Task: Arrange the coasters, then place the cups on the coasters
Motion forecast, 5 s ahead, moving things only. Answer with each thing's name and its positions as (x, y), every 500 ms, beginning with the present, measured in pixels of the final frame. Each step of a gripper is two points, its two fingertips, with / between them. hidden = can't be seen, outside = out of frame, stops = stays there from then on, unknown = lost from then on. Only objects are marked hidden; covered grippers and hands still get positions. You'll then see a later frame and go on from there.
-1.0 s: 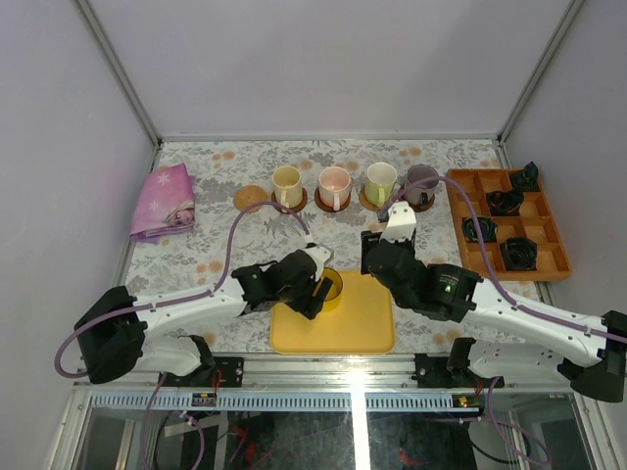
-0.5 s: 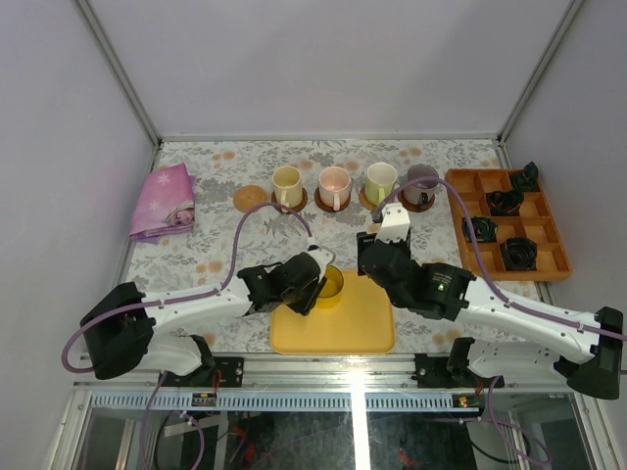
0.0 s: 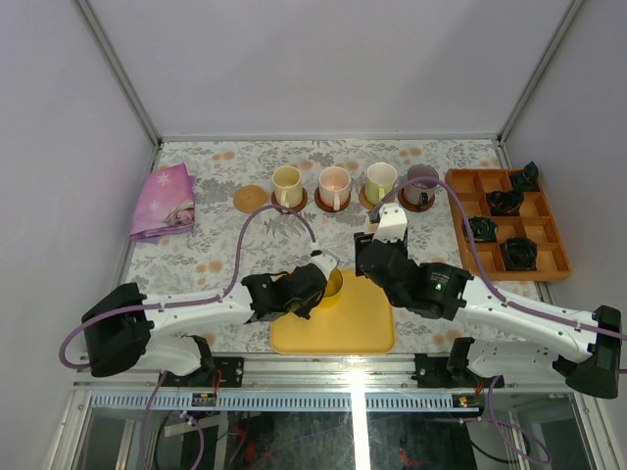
yellow glass cup: (326, 288) (310, 263) (282, 232) (251, 202) (248, 192) stops
robot's left gripper: (308, 299)/(312, 302) (305, 282)/(308, 284) (267, 248)/(271, 248) (243, 222)/(246, 221) (243, 199)/(247, 199) stops
robot's right gripper: (358, 250)/(382, 246) (364, 251)/(384, 248) (367, 250)/(385, 247) (382, 242)/(405, 242) (384, 234)/(406, 234) (380, 237)/(400, 236) (380, 237)/(399, 236) (376, 241)/(393, 240) (374, 243)/(390, 241) stops

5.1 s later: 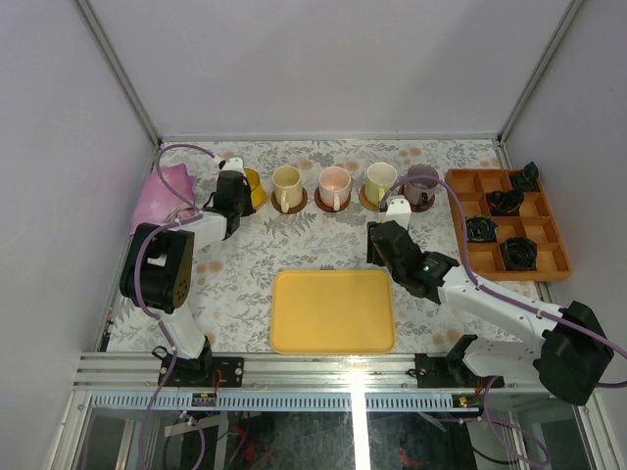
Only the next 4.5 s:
robot's left gripper: (241, 201)/(245, 201) (233, 200)/(251, 197) (230, 194)/(249, 191) (226, 204)/(245, 200) (222, 206)/(241, 201) (222, 205)/(241, 200) (214, 200)/(246, 192) (207, 219)/(236, 204) (198, 236)/(226, 218) (190, 241)/(218, 221)
robot's right gripper: (371, 243)/(387, 242) (369, 244)/(385, 243) (369, 244)/(385, 243) (366, 246)/(382, 245) (366, 246)/(381, 245) (366, 246)/(382, 245) (384, 228)/(419, 229) (431, 223)/(467, 235) (434, 230)/(470, 243) (433, 230)/(469, 243)

